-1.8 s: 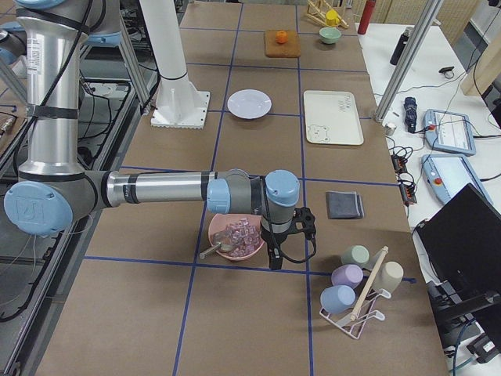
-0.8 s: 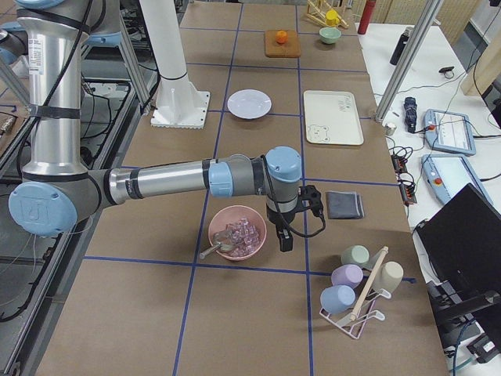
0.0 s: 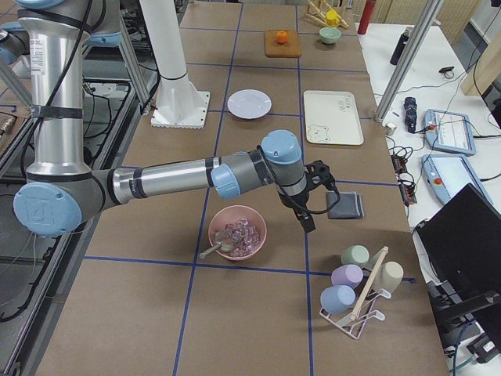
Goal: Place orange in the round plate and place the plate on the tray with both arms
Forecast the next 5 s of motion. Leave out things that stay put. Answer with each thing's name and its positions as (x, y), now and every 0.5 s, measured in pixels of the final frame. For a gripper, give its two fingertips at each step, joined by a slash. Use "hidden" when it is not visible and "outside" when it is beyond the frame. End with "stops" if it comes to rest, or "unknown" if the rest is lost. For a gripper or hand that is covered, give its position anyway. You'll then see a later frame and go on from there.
orange: (281, 37) (281, 37) (281, 37) (281, 37) (281, 37) (281, 37) (281, 37) (283, 36) (280, 43) (268, 64) (257, 84)
robot's left gripper: outside outside (283, 10)/(281, 16) (281, 21)/(280, 28) (282, 26)/(280, 34) (282, 31)/(280, 39) (282, 37)/(280, 43) (283, 37)/(281, 42) (285, 38)/(285, 43) (278, 58)/(279, 64) (257, 85)/(260, 93)
robot's right gripper: (295, 207)/(307, 230) (295, 184)/(303, 207) (291, 166)/(293, 188) (288, 165)/(289, 186) (286, 162)/(287, 183) (286, 162)/(286, 183) (286, 162)/(286, 183) (286, 159)/(287, 180) (286, 148)/(286, 170) (286, 139)/(283, 160) (285, 136)/(281, 157)

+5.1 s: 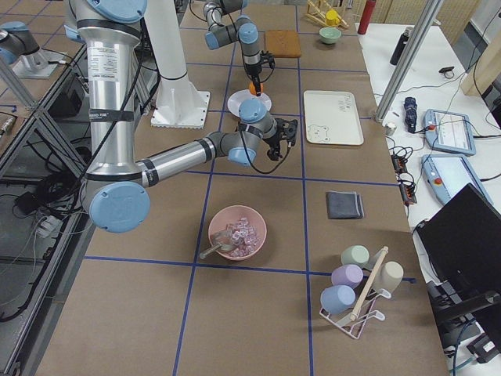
orange: (255, 88) hidden hidden hidden hidden hidden (249, 104) stops
robot's left gripper: (255, 88)/(258, 96) (251, 98)/(253, 106) (252, 99)/(254, 110) (257, 84)/(259, 94) (283, 51)/(283, 61) (295, 23)/(293, 33) (292, 3)/(290, 11) outside outside stops
robot's right gripper: (285, 136)/(281, 157) (285, 134)/(281, 155) (285, 131)/(281, 152) (284, 123)/(279, 143) (277, 114)/(271, 134) (262, 107)/(255, 126) (247, 105)/(239, 122) (239, 105)/(232, 121) (239, 104)/(231, 119) (239, 107)/(233, 118) (241, 108)/(236, 118)

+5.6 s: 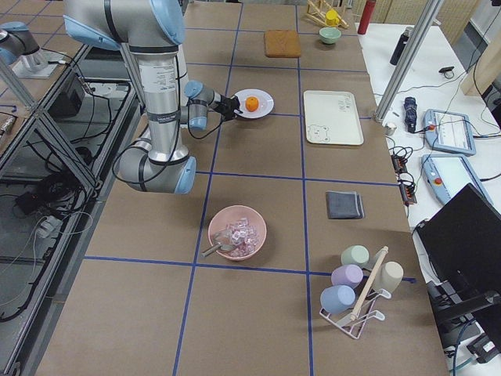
orange: (251, 103) (258, 101) (268, 94) (282, 85) (296, 82) (314, 92) (331, 101) (344, 109) stops
white round plate: (251, 103) (256, 101) (266, 94) (278, 85) (292, 82) (309, 92) (326, 102) (339, 110) stops
robot's right gripper: (242, 113)/(241, 116) (248, 107)/(247, 109) (254, 101)/(254, 101) (264, 90)/(264, 91) (286, 87)/(286, 88) (318, 101)/(317, 101) (330, 106)/(329, 107) (325, 106)/(323, 108) (316, 94)/(308, 110) (307, 99)/(302, 113) (308, 115)/(309, 128)

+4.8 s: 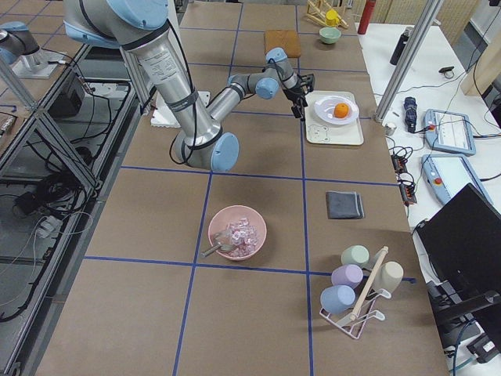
robot's right gripper: (306, 108)/(304, 121) (314, 128)/(319, 142) (312, 175)/(324, 192) (287, 217)/(298, 241) (272, 233)/(280, 259) (263, 240)/(269, 266) (261, 239)/(268, 266) (264, 237)/(270, 264) stops

